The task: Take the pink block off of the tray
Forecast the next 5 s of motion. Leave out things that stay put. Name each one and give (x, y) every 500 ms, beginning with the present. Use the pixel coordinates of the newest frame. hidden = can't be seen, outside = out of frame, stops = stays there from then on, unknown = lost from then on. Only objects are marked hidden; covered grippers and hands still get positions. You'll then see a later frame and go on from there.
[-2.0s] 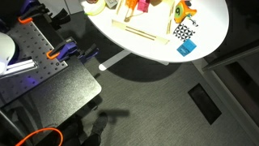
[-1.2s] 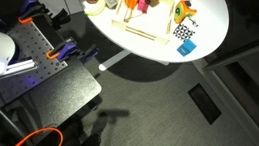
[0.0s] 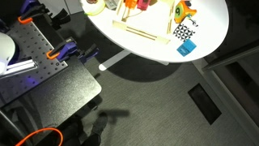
small orange toy fruit: hidden hidden hidden hidden hidden hidden hidden hidden (97, 0) (88, 64) hidden

